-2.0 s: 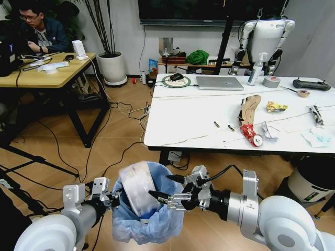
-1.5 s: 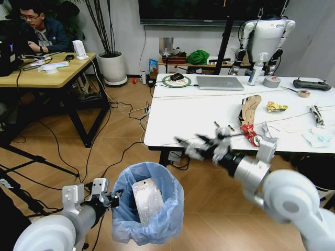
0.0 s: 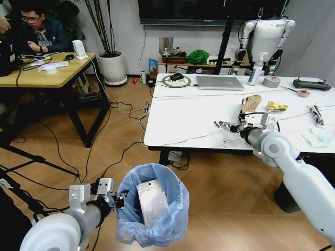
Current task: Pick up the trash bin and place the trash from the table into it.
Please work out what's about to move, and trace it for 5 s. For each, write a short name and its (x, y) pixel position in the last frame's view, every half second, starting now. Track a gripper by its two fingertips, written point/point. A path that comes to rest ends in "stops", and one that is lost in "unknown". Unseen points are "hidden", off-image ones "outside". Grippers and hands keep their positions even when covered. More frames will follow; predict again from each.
small black battery: (231, 128) (231, 128) (231, 128) (216, 137) (189, 153) (167, 166) hidden hidden hidden hidden hidden
robot's right gripper: (235, 126)/(221, 123) (236, 130)/(226, 128) (233, 130)/(232, 130) (231, 126)/(231, 126) (192, 137)/(192, 137) (172, 174)/(171, 175) (176, 163)/(164, 173) (223, 118)/(205, 120) (222, 119)/(205, 118) (220, 123)/(211, 123) (215, 125)/(215, 125)

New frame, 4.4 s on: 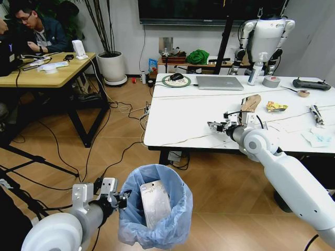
small black battery: (217, 124) (214, 122) (202, 124) (162, 142) hidden hidden hidden hidden hidden hidden hidden
crushed red soda can: hidden hidden hidden (251, 135) (251, 135) (251, 135) (251, 135) (251, 135) (240, 135) (219, 135) (207, 135)
crumpled white paper: (273, 131) (273, 131) (273, 131) (273, 131) (273, 131) (273, 131) (273, 131) (273, 131) (263, 131) (243, 131) (232, 131)
brown cardboard piece: (249, 110) (249, 110) (249, 110) (249, 110) (249, 110) (249, 110) (249, 110) (249, 110) (239, 110) (220, 110) (211, 110)
light blue and white tissue: (318, 138) (318, 138) (318, 138) (318, 138) (318, 138) (318, 138) (318, 138) (318, 138) (307, 138) (286, 138) (274, 138)
robot's right gripper: (221, 123)/(209, 123) (216, 124)/(214, 124) (207, 119)/(206, 119) (158, 151)/(158, 151) (152, 171)/(147, 177) (196, 125)/(181, 130) (230, 120)/(209, 121) (261, 131)/(237, 130) (269, 133)/(243, 132) (270, 133)/(244, 132) (246, 139)/(222, 140)

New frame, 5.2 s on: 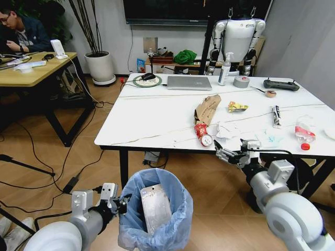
trash bin with blue liner: (155, 211) (154, 212) (152, 213) (151, 212) (151, 210) (151, 209) (150, 207) (150, 205) (151, 206) stops
white plastic blister package: (156, 209) (155, 210) (153, 211) (152, 209) (152, 208) (152, 207) (152, 205) (151, 203) (153, 204) stops
crushed red soda can: (203, 135) (201, 135) (202, 135) (202, 135) (202, 135) (202, 134) (195, 137) (177, 144) (159, 174) (156, 197) (156, 213)
robot's left gripper: (130, 195)/(130, 195) (129, 198)/(130, 198) (127, 196)/(127, 196) (127, 196)/(127, 196) (127, 195)/(127, 195) (126, 194)/(126, 194) (126, 192)/(126, 192) (124, 189)/(125, 189) (127, 190)/(127, 190) stops
robot's right gripper: (239, 140)/(217, 142) (221, 139)/(202, 137) (214, 139)/(196, 136) (212, 139)/(194, 136) (212, 139)/(194, 137) (208, 139)/(195, 138) (208, 138)/(199, 138) (189, 143)/(180, 146) (167, 176)/(158, 184) (174, 169)/(158, 183) (228, 127)/(207, 128)

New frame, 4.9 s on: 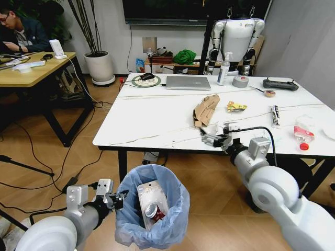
trash bin with blue liner: (152, 207) (153, 206) (152, 206) (152, 207) (151, 204) (150, 202) (151, 203) (156, 209) (159, 210) (157, 209) (156, 207)
white plastic blister package: (153, 205) (154, 204) (153, 204) (153, 204) (152, 202) (151, 201) (152, 201) (157, 206) (159, 207) (158, 206) (157, 205)
crumpled white paper: (227, 131) (227, 131) (228, 129) (229, 127) (179, 134) (150, 170) (153, 199) (153, 216) (156, 217) (155, 216) (154, 215)
robot's left gripper: (127, 192)/(127, 192) (128, 191)/(128, 191) (127, 190)/(127, 190) (127, 191)/(127, 191) (126, 189)/(127, 189) (125, 187)/(125, 187) (126, 188)/(126, 188) (132, 194)/(132, 194) (134, 194)/(134, 194) (131, 193)/(131, 193) (131, 193)/(131, 193)
robot's right gripper: (223, 125)/(202, 129) (235, 135)/(215, 133) (231, 135)/(221, 133) (225, 129)/(225, 129) (176, 140)/(175, 140) (156, 181)/(156, 181) (163, 190)/(157, 200) (213, 131)/(194, 135) (211, 106)/(192, 103) (195, 114)/(177, 110) (201, 111)/(191, 108)

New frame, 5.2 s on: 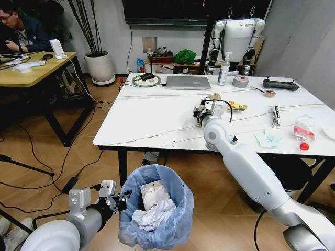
trash bin with blue liner: (156, 207) (154, 205) (153, 204) (153, 201) (152, 200) (152, 201) (153, 202) (155, 202) (152, 202) (148, 202) (148, 203)
white plastic blister package: (157, 204) (155, 202) (154, 201) (153, 198) (153, 198) (153, 199) hidden hidden hidden hidden hidden
crumpled white paper: (153, 215) (152, 213) (151, 211) (150, 209) (150, 208) (151, 210) (151, 211) (153, 211) (150, 211) (146, 211) (146, 212)
brown cardboard piece: (208, 109) (198, 98) (173, 105) (150, 138) (151, 164) (157, 178) (155, 185) (157, 183) (154, 184) (151, 185) (150, 186)
light blue and white tissue: (269, 138) (269, 138) hidden (269, 138) (269, 138) (269, 138) (269, 138) (269, 138) (269, 138) (269, 138) (261, 138)
robot's left gripper: (130, 192)/(130, 192) (129, 190)/(129, 190) (127, 188)/(127, 188) (128, 188)/(128, 188) (126, 187)/(126, 187) (127, 188)/(127, 188) (128, 188)/(128, 188) (130, 189)/(130, 189) (122, 186)/(122, 186) (122, 187)/(122, 187) (121, 189)/(121, 189)
robot's right gripper: (202, 110)/(195, 109) (201, 107)/(201, 107) (175, 100)/(175, 100) (171, 140)/(171, 140) (174, 173)/(174, 173) (178, 175)/(177, 179) (180, 160)/(174, 181) (200, 125)/(179, 139) (241, 106)/(218, 106) (256, 132)/(232, 131) (256, 139)/(232, 136)

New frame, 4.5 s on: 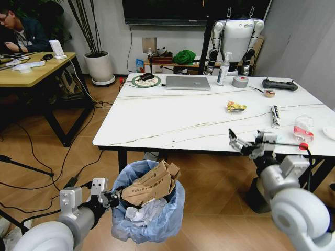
trash bin with blue liner: (148, 202) (148, 203) (148, 205) (148, 208) (146, 211) (142, 213) (141, 213) (140, 213) (138, 212) (138, 211) (140, 206)
crumpled white paper: (146, 211) (146, 212) (146, 214) (146, 217) (144, 220) (140, 221) (139, 222) (138, 221) (136, 221) (136, 220) (138, 214)
brown cardboard piece: (151, 185) (150, 186) (151, 188) (152, 191) (150, 193) (146, 194) (145, 195) (143, 194) (142, 193) (141, 193) (143, 188)
light blue and white tissue: (269, 138) (261, 138) (238, 139) (217, 139) (212, 139) (214, 139) (214, 139) (214, 139) (215, 139) (214, 137) (179, 149)
robot's left gripper: (122, 187)/(122, 187) (121, 189)/(121, 189) (122, 190)/(122, 190) (123, 192)/(123, 192) (120, 197)/(120, 197) (116, 198)/(116, 198) (116, 197)/(116, 197) (114, 197)/(115, 197) (113, 197)/(113, 197) (112, 196)/(112, 196) (113, 192)/(113, 192)
robot's right gripper: (256, 132)/(232, 131) (256, 139)/(232, 136) (258, 138)/(234, 136) (259, 136)/(234, 133) (231, 127)/(210, 128) (221, 132)/(202, 133) (224, 135)/(207, 136) (222, 138)/(210, 140) (217, 141)/(215, 141) (214, 136)/(214, 136) (175, 145)/(175, 145)

